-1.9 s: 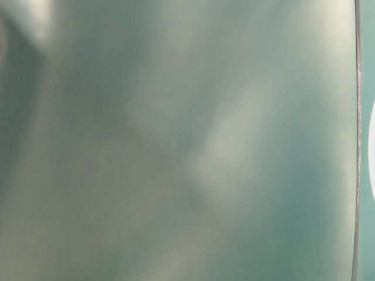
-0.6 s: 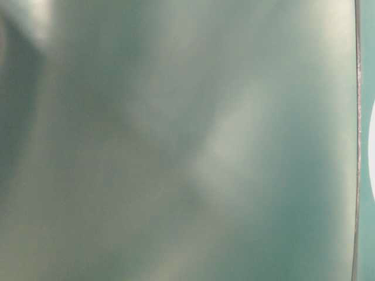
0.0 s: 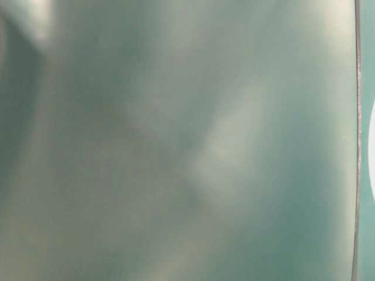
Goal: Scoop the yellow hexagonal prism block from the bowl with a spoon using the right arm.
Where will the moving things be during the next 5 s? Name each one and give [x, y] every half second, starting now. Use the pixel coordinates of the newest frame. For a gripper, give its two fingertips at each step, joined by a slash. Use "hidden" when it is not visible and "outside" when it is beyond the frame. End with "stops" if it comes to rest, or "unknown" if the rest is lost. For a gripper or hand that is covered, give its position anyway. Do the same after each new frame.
red spoon: hidden hidden hidden hidden hidden hidden hidden [341, 49] [358, 63] [361, 53] [359, 68]
white bowl: [372, 150] [372, 150] [372, 150] [372, 150] [372, 150] [372, 150] [372, 150] [372, 150] [372, 150] [372, 150] [373, 159]
robot's right gripper: outside outside outside outside outside outside outside [319, 37]/[318, 43] [351, 55]/[346, 61] outside/[371, 64] outside

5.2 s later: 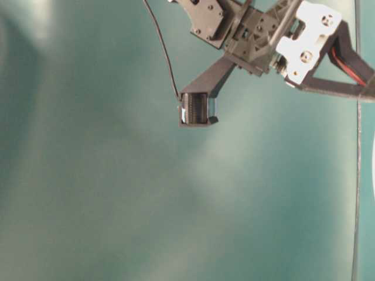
red spoon: [359, 79] [359, 73] [357, 94] [350, 109] [359, 95] [360, 112] [362, 129] [364, 142] [367, 153] [336, 159] [264, 129]
yellow hexagonal block: hidden hidden hidden hidden hidden hidden hidden hidden hidden [352, 216] [264, 175]
robot's right gripper: outside outside [330, 81]/[327, 85] [334, 106]/[330, 108] outside outside outside/[373, 152] outside/[368, 159] [371, 165]/[361, 160] [317, 148]/[312, 144] [247, 107]/[249, 108]

